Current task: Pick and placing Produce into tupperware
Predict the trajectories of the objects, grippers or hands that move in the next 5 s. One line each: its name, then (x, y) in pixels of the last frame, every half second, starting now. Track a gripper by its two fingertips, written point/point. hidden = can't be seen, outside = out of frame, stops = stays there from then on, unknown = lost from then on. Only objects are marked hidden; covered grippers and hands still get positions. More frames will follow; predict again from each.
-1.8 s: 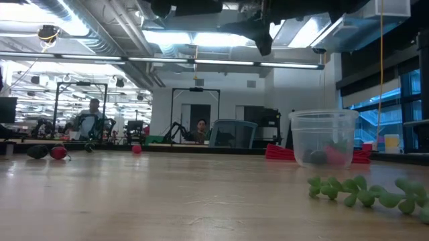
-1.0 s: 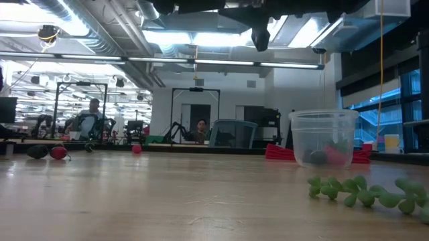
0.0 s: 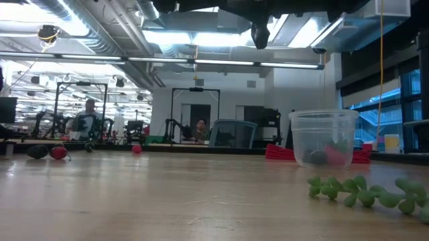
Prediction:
small dark fruit: (222, 2) (223, 4) (261, 44) (316, 105) (322, 120) (322, 141) (323, 154) (321, 154) stops
robot's left gripper: (225, 1)/(225, 2) (226, 1)/(226, 1) (207, 51)/(205, 52) (180, 76)/(176, 72) (169, 78)/(166, 71) (164, 74)/(157, 66) (143, 82)/(128, 65) (46, 102)/(6, 82) outside (6, 168)/outside outside
robot's right gripper: outside/(219, 3) outside/(219, 5) (245, 36)/(245, 43) (313, 108)/(313, 111) (319, 129)/(319, 131) (315, 125)/(315, 130) (315, 123)/(315, 132) (301, 115)/(301, 125) (293, 109)/(294, 120) stops

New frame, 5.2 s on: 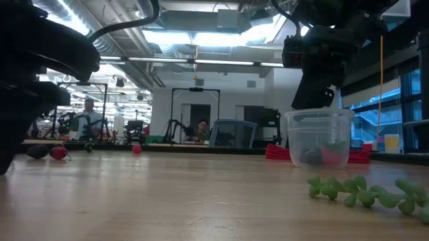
small dark fruit: hidden hidden hidden hidden (165, 47) (210, 28) (221, 20) (225, 16) (230, 22) (255, 57) (280, 92)
robot's left gripper: outside outside outside (89, 102)/(86, 103) (174, 51)/(174, 52) (216, 28)/(216, 29) (227, 17)/(227, 18) (228, 19)/(228, 19) (228, 18)/(228, 20) (200, 53)/(198, 54) (126, 93)/(121, 94)
robot's right gripper: (293, 109)/(293, 120) (292, 108)/(293, 120) (292, 108)/(293, 120) (260, 68)/(263, 88) (234, 12)/(234, 40) (222, 10)/(221, 38) (222, 1)/(220, 29) (222, 8)/(221, 19) (223, 9)/(222, 16) (228, 32)/(228, 38) (276, 92)/(276, 96)

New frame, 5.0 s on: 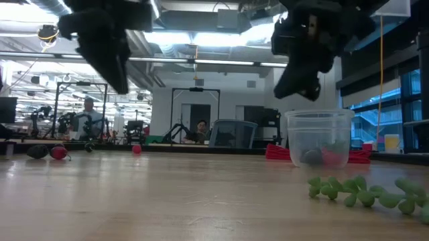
small dark fruit: (280, 92) (298, 109) (315, 126) (315, 136) (311, 147) (306, 159) stops
dark red berry: hidden hidden hidden hidden hidden hidden (23, 149) (87, 109) (150, 69) (175, 49) (196, 33)
robot's left gripper: (126, 93)/(121, 94) (81, 99)/(79, 100) (13, 126)/(7, 130) outside outside outside outside (108, 102)/(108, 103) (164, 65)/(164, 67) (196, 40)/(196, 41) (204, 34)/(203, 35)
robot's right gripper: (276, 92)/(276, 96) (315, 126)/(316, 127) (315, 134)/(316, 136) (313, 133)/(315, 135) (312, 132)/(313, 135) (309, 131)/(310, 133) (305, 128)/(306, 130) (255, 66)/(256, 72) (223, 12)/(224, 33) (202, 17)/(207, 44) (198, 7)/(200, 32)

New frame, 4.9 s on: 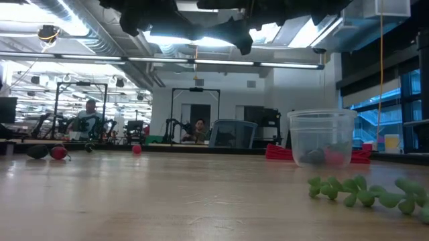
dark red berry: (196, 33) (198, 32) (199, 31) (214, 43) (251, 76) (296, 109) (310, 123) (322, 135) (331, 145) stops
robot's left gripper: (202, 37)/(202, 38) (204, 33)/(204, 34) (204, 33)/(204, 34) (202, 37)/(202, 40) (149, 100)/(150, 104) (131, 113)/(130, 114) (118, 118)/(115, 121) (98, 125)/(94, 126) (54, 126)/(48, 130) (26, 143)/(19, 150) (33, 156)/(23, 163)
robot's right gripper: (198, 6)/(200, 32) (199, 14)/(200, 26) (199, 20)/(199, 21) (200, 23)/(200, 23) (249, 72)/(249, 72) (285, 103)/(285, 103) (316, 134)/(316, 134) (306, 137)/(306, 138) (292, 123)/(295, 126) stops

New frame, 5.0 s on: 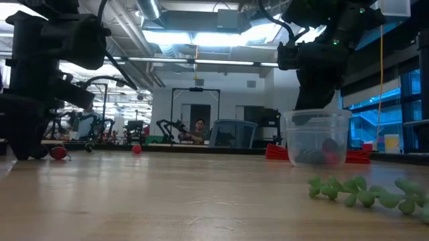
black oval berry: (38, 151) (38, 151) (38, 151) (44, 148) (73, 128) (115, 79) (150, 43) (176, 27) (189, 17) (196, 13) (197, 12)
red berry with stem: (58, 153) (58, 153) (58, 153) (62, 153) (74, 153) stops
robot's left gripper: (33, 156)/(23, 163) (34, 160)/(23, 165) (34, 162)/(25, 164) (33, 161)/(27, 163) (73, 136)/(68, 138) (122, 89)/(118, 89) (159, 39)/(157, 40) (183, 29)/(182, 32) (195, 18)/(194, 20) (202, 17)/(201, 19) (202, 16)/(201, 17)
robot's right gripper: (294, 123)/(296, 126) (294, 123)/(296, 127) (295, 123)/(297, 127) (295, 119)/(297, 124) (263, 65)/(264, 82) (248, 41)/(246, 60) (214, 27)/(211, 51) (187, 1)/(186, 29) (186, 4)/(185, 31) outside/(185, 20) (187, 1)/(185, 16)

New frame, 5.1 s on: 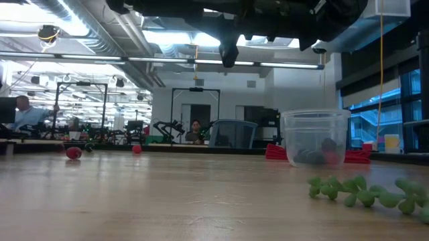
black oval berry: (198, 12) (212, 34) (254, 73) (299, 119) (307, 137) (304, 145) (297, 151) (292, 151) stops
robot's left gripper: (202, 16)/(200, 17) (197, 26)/(194, 25) (140, 93)/(134, 95) (133, 97)/(128, 99) (130, 99)/(124, 101) (120, 103)/(113, 107) (91, 114)/(86, 119) (75, 139)/(62, 145) (91, 141)/(80, 146) (76, 154)/(63, 158) (78, 159)/(67, 163)
robot's right gripper: (187, 1)/(185, 16) (189, 12)/(188, 26) (248, 72)/(249, 81) (297, 120)/(300, 123) (305, 149)/(306, 150) (304, 146)/(306, 147) (293, 120)/(295, 124) (282, 103)/(283, 108) stops

